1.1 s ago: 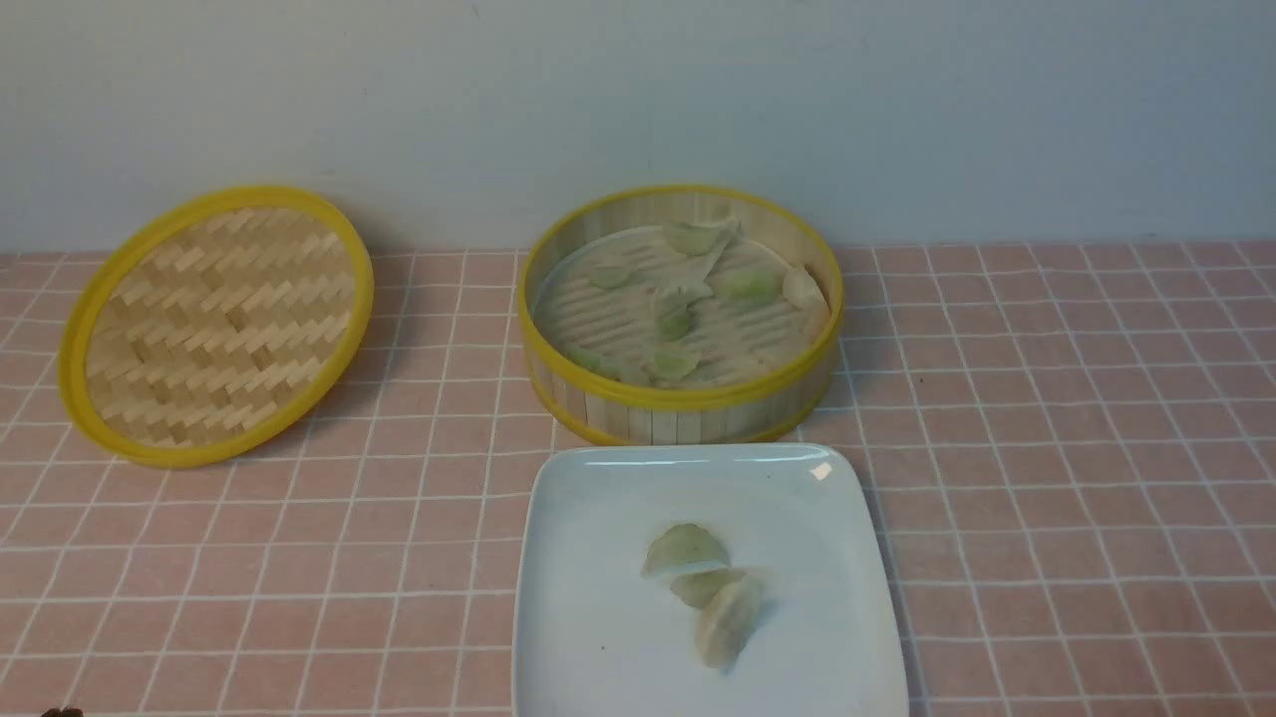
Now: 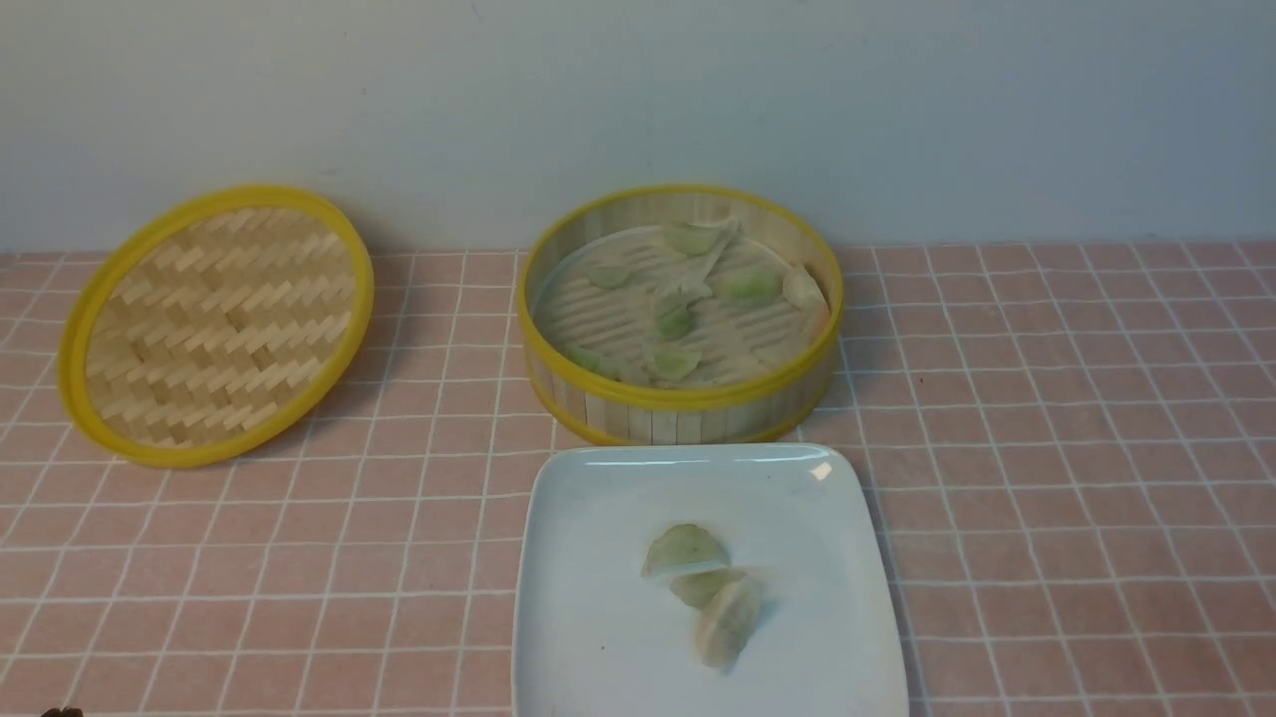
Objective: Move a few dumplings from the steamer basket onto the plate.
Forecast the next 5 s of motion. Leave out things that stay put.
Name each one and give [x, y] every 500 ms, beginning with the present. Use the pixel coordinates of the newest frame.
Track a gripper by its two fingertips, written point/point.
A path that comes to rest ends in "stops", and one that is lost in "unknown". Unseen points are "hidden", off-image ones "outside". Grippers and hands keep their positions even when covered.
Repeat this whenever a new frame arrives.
green dumpling: [750, 287] [750, 287] [750, 287] [750, 287] [750, 287] hidden hidden hidden [739, 394] [762, 530] [762, 536]
robot's right gripper: outside outside [1091, 167]/[1092, 167] [759, 185]/[762, 184] [725, 279]/[771, 247] [732, 296]/[786, 260] [730, 295]/[764, 274] [730, 161]/[771, 143] [713, 483]/[754, 455] [715, 514]/[788, 471] [641, 307]/[706, 279]

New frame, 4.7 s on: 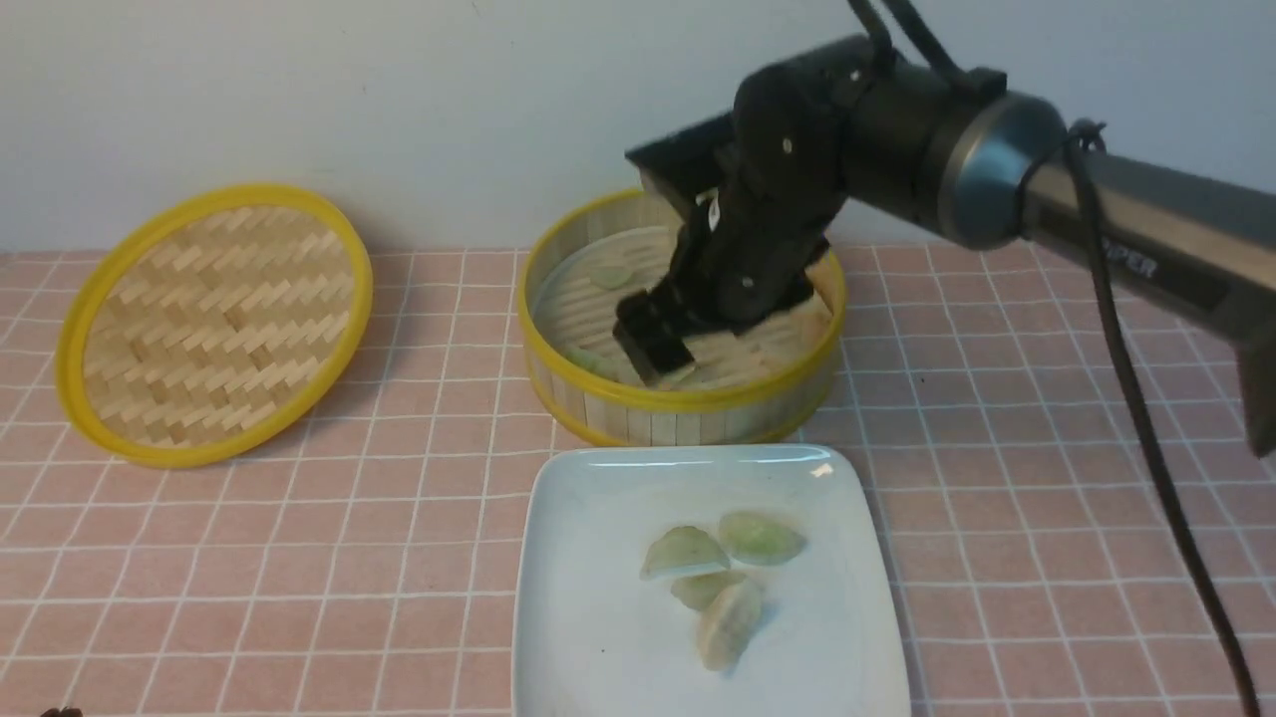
pale green dumpling: [674, 363] [674, 366] [671, 473] [668, 580] [666, 665] stops
robot's right gripper: [656, 375]/[735, 333] [651, 356]/[704, 334] [668, 290]/[681, 285] [726, 509]/[741, 503] [618, 600]/[665, 573] [788, 313]/[789, 312] outside outside outside outside outside

